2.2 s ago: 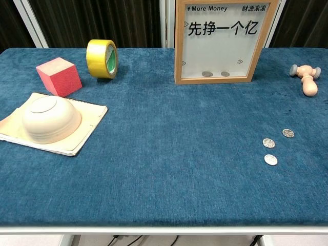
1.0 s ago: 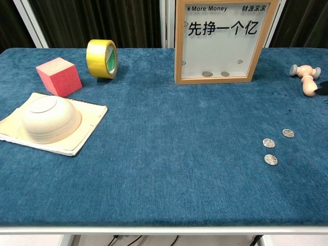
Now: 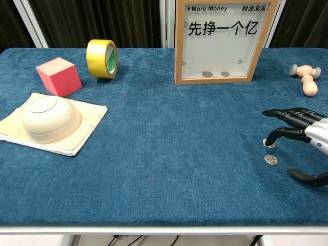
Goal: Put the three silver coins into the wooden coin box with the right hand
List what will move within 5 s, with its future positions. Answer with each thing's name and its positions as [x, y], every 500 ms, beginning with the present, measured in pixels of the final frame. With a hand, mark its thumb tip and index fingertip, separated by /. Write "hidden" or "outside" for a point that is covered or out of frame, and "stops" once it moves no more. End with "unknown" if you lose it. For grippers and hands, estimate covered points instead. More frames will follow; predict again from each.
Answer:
silver coin: [271, 160] [271, 160] [271, 160] [271, 159] [271, 159] [270, 158] [269, 157] [269, 154] [277, 123] [296, 34] hidden
right robot hand: [288, 171]/[266, 145] [285, 171]/[268, 154] [284, 170]/[267, 156] [280, 167]/[266, 157] [274, 162]/[266, 157] [273, 163]/[257, 149] [270, 162]/[259, 150] [268, 156]/[266, 153] [277, 124]/[276, 121] [299, 36]/[298, 31] outside

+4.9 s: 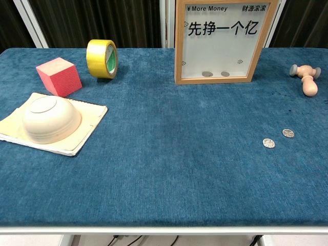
silver coin: hidden hidden hidden hidden hidden hidden hidden [216, 65] [216, 74] stops
right robot hand: outside outside outside outside outside outside outside outside outside [316, 70]/[300, 19] [307, 151]/[269, 100]

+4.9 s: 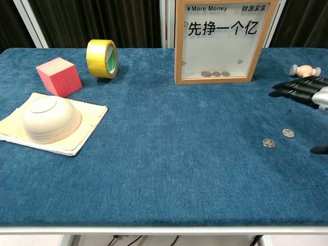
silver coin: [269, 143] [269, 143] [269, 143] [269, 143] [269, 143] [269, 143] [269, 141] [268, 141] [267, 141] [264, 138] [266, 135]
right robot hand: [311, 150]/[270, 94] [291, 154]/[266, 121] [282, 154]/[265, 135] [280, 152]/[267, 138] [278, 150]/[266, 140] [276, 147]/[266, 141] [273, 145]/[266, 140] [271, 145]/[258, 134] [267, 144]/[260, 137] [264, 140]/[261, 136] [266, 137]/[265, 133]

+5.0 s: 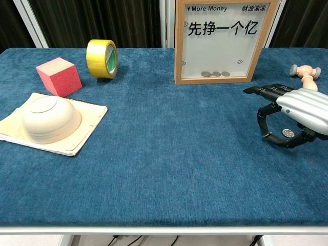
silver coin: [266, 135] [272, 65] hidden hidden hidden hidden hidden hidden [227, 74] stops
right robot hand: [266, 137]/[265, 133] [272, 67]/[270, 63] outside outside outside outside outside outside outside outside [322, 109]/[296, 69]

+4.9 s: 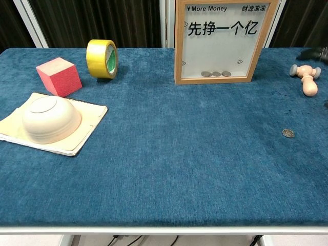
silver coin: [288, 133] [288, 133] [288, 133] [288, 133] [288, 133] [288, 133] [289, 133] [290, 133] [295, 135] stops
right robot hand: [324, 105]/[297, 58] [311, 129]/[294, 114] [312, 143]/[291, 119] [304, 146]/[285, 126] [302, 146]/[285, 129] [301, 145]/[286, 130] [299, 143]/[285, 130] [297, 141]/[286, 132] [296, 139]/[291, 135] [296, 139]/[288, 131] [295, 137]/[288, 130]

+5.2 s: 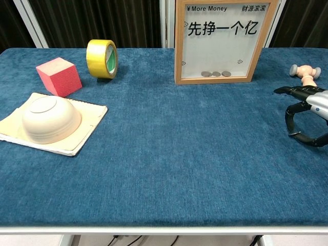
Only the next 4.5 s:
silver coin: [295, 134] [295, 123] [295, 43] hidden hidden hidden hidden hidden hidden [218, 73]
right robot hand: [294, 135]/[292, 133] [295, 125]/[294, 122] [297, 45]/[295, 39] outside outside outside outside outside outside outside

